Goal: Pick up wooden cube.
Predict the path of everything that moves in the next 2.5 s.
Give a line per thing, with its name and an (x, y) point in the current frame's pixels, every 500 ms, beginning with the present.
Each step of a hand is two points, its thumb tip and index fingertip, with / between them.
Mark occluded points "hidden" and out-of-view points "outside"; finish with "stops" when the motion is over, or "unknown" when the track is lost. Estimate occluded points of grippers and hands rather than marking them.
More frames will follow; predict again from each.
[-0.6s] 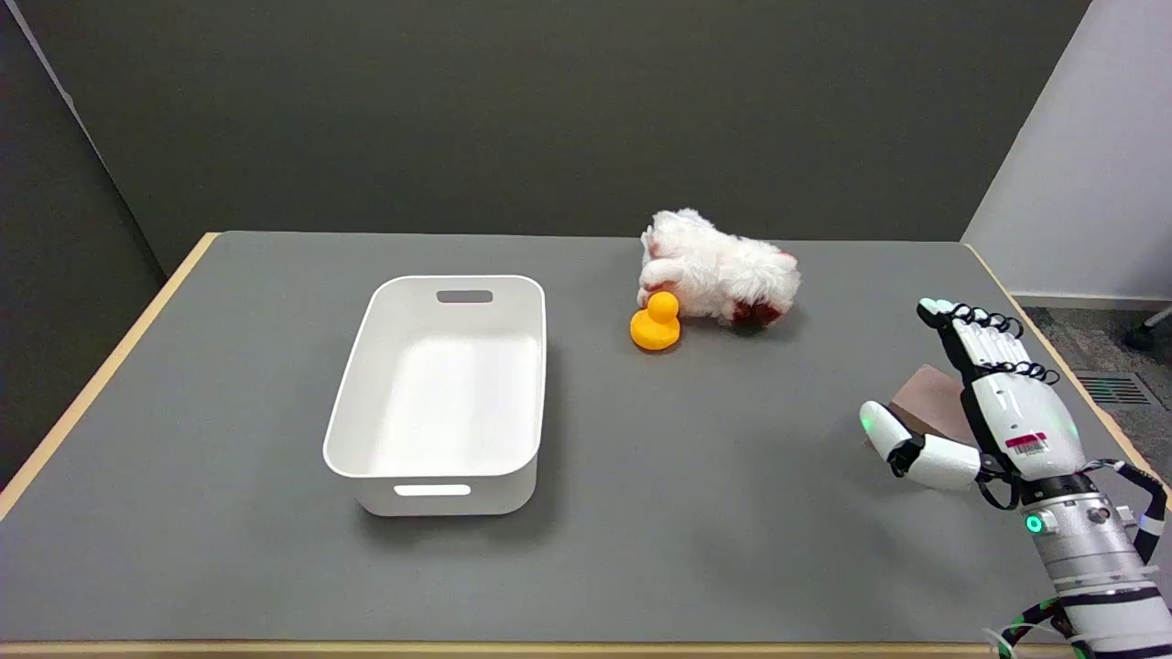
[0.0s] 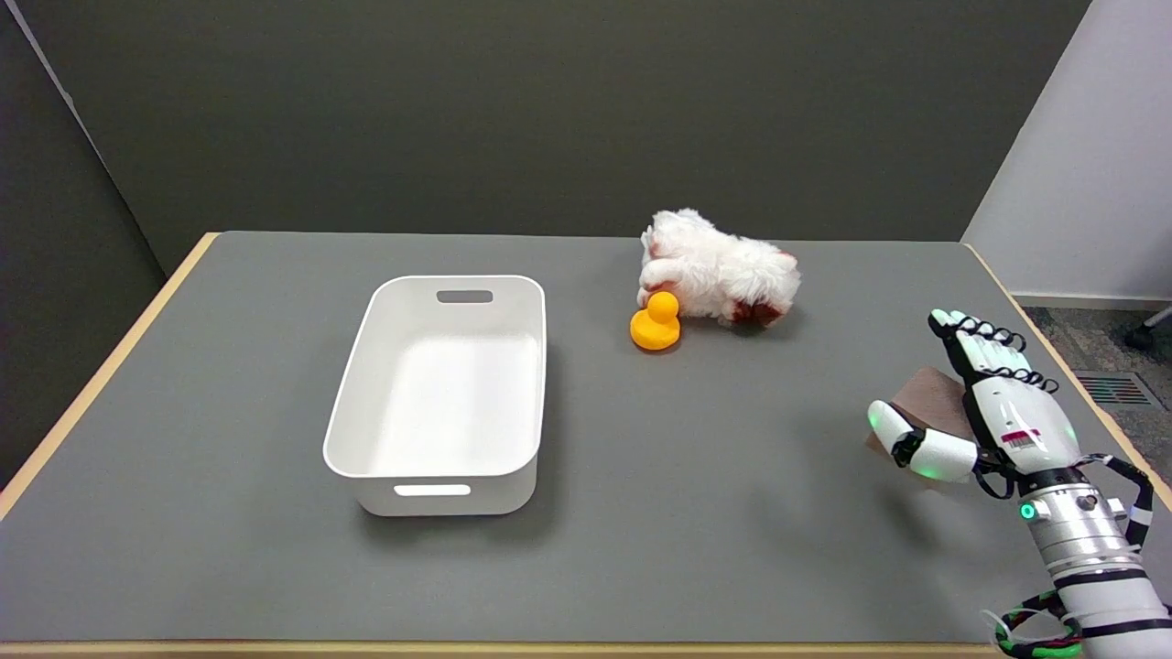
robot hand: (875, 408)/(934, 318) (883, 416)/(943, 331) (882, 417)/(944, 338) (881, 418)/(938, 343) (877, 421)/(920, 355) (857, 428)/(910, 361)

